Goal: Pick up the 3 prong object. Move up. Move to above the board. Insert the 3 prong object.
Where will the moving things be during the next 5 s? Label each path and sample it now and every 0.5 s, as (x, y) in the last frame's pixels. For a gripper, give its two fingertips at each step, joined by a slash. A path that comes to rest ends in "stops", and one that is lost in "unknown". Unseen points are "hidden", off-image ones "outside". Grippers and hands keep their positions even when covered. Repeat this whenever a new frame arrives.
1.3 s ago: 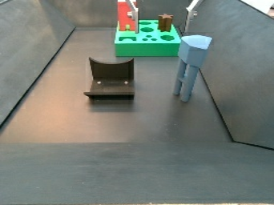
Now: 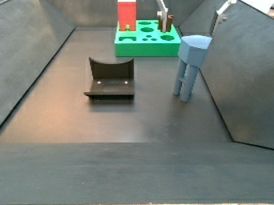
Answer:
blue three-prong object: (191, 63) (191, 63) (191, 63) (192, 63) (193, 63) (194, 62) (196, 56) (200, 45) (207, 23) (208, 6) (199, 3)
gripper: (167, 32)/(208, 35) (170, 37)/(210, 40) (174, 39)/(213, 44) (173, 47)/(210, 54) (183, 54)/(199, 57) (185, 53)/(201, 57) (186, 52)/(202, 56) (191, 32)/(209, 36) (198, 7)/(218, 10) outside outside

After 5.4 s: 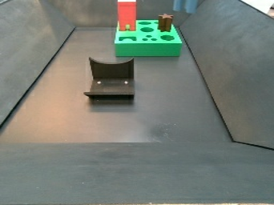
blue three-prong object: (192, 0) hidden hidden hidden (148, 0) (150, 1) (151, 4) (152, 10) (152, 14) stops
gripper: outside outside outside outside outside outside outside outside (147, 0)/outside (147, 3)/(155, 1) (147, 3)/(155, 1)

